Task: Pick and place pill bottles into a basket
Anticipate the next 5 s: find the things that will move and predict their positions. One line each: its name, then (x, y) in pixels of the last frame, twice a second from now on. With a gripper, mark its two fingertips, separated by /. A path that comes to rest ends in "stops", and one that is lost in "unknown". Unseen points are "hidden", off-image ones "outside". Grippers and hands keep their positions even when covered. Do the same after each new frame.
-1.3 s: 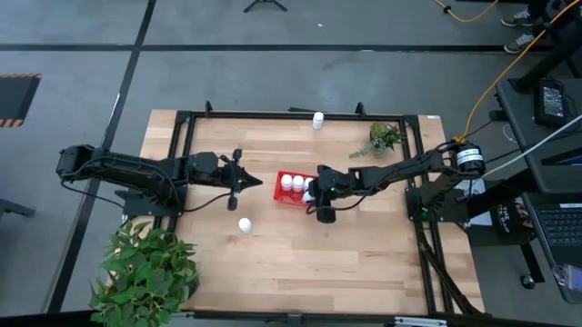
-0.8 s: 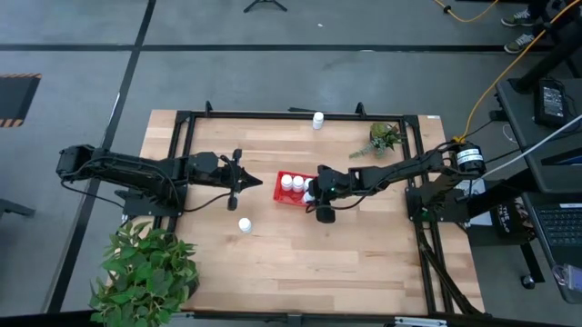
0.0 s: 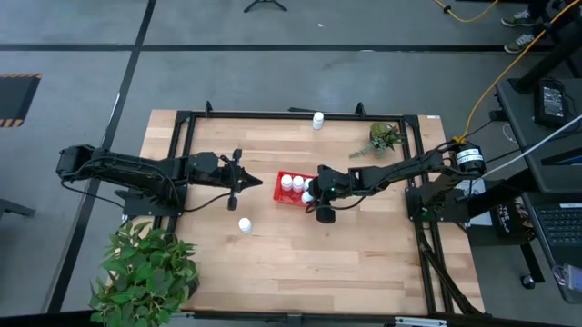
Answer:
robot's left gripper: (262, 183)/(262, 183) (262, 183)/(262, 183) (262, 183)/(262, 183) (263, 181)/(262, 185) (263, 179)/(261, 194) (252, 209)/(246, 223) (245, 212)/(243, 226) (245, 216)/(244, 230) (246, 219)/(245, 233) stops
robot's right gripper: (307, 203)/(307, 192) (308, 201)/(308, 189) (311, 192)/(311, 184) (316, 185)/(316, 184) (314, 176)/(315, 176) (321, 182)/(321, 182) stops

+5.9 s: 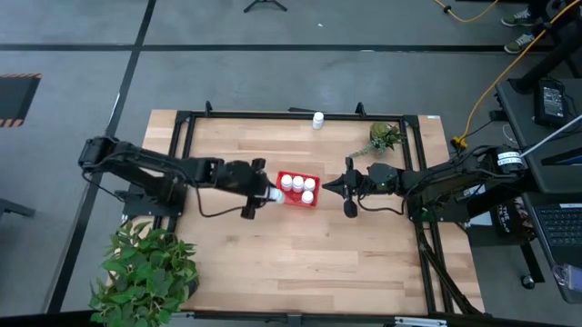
white pill bottle: (276, 195) (284, 194) (292, 193) (296, 193) stops
robot's left gripper: (277, 190)/(275, 200) (288, 184)/(286, 194) (297, 188)/(294, 197) (299, 190)/(296, 198) (298, 190)/(295, 199) (298, 192)/(295, 201) (300, 191)/(297, 201) (301, 190)/(298, 200) (287, 184)/(285, 192) (268, 182)/(268, 183) (265, 180)/(265, 180)
robot's right gripper: (322, 187)/(322, 187) (323, 188)/(323, 188) (324, 189)/(324, 189) (324, 189)/(324, 189) (324, 189)/(324, 189) (324, 189)/(324, 189) (324, 189)/(324, 189) (324, 189)/(324, 189) (325, 188)/(325, 188) (330, 175)/(330, 175) (330, 167)/(330, 167)

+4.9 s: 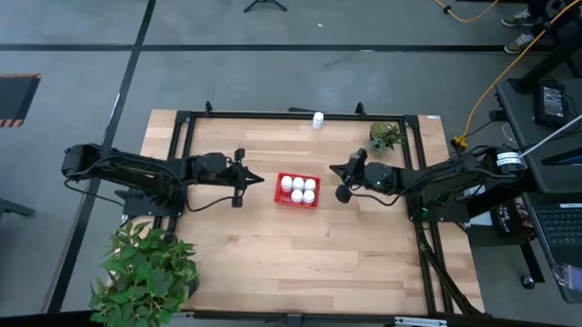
robot's right gripper: (329, 168)/(330, 168) (330, 167)/(330, 167) (332, 161)/(332, 160) (332, 161)/(332, 161) (331, 157)/(333, 155) (327, 148)/(335, 138) (317, 134)/(326, 124) (313, 125)/(323, 118) stops

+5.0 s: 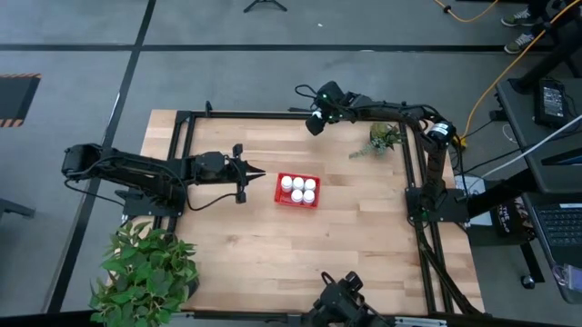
white pill bottle: (317, 121) (317, 121) (317, 121) (317, 121) (317, 119) (316, 118) (315, 120) (306, 129) (298, 144) (296, 150) (296, 164)
robot's right gripper: (313, 122)/(322, 115) (313, 120)/(323, 113) (313, 122)/(322, 115) (313, 120)/(322, 114) (314, 119)/(321, 114) (314, 118)/(320, 113) (314, 120)/(319, 116) (305, 131)/(308, 125) (294, 149)/(295, 141) (294, 152)/(295, 144) (299, 167)/(300, 159)

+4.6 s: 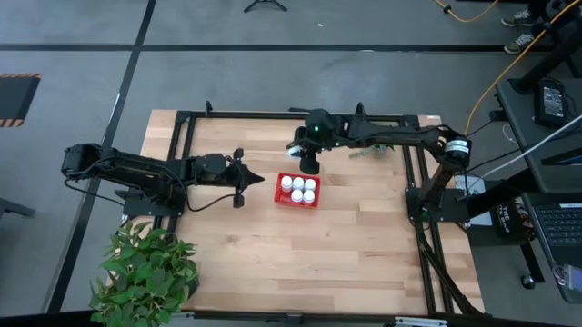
white pill bottle: (296, 152) (296, 168) (297, 183) (294, 189) (289, 191) (286, 196) stops
robot's right gripper: (293, 155)/(293, 147) (301, 174)/(302, 165) (301, 193)/(300, 184) (289, 193)/(290, 185) (286, 193)/(287, 184) (285, 203)/(285, 194) stops

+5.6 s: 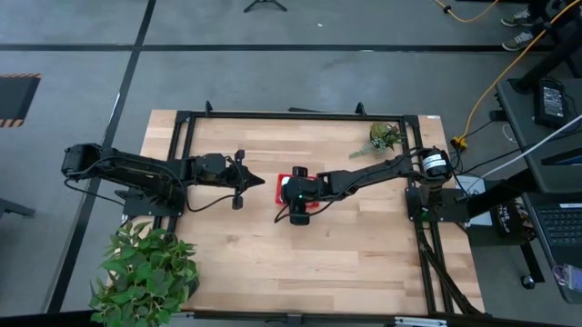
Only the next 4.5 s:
robot's left gripper: (265, 182)/(265, 182) (265, 181)/(265, 183) (265, 181)/(265, 183) (259, 176)/(259, 176) (243, 172)/(243, 172) (236, 173)/(236, 173) stops
robot's right gripper: (285, 203)/(285, 191) (285, 202)/(285, 190) (287, 189)/(287, 178) (310, 170)/(310, 169) (329, 163)/(329, 163) (346, 156)/(346, 155) (359, 159)/(359, 159) (362, 163)/(362, 163) stops

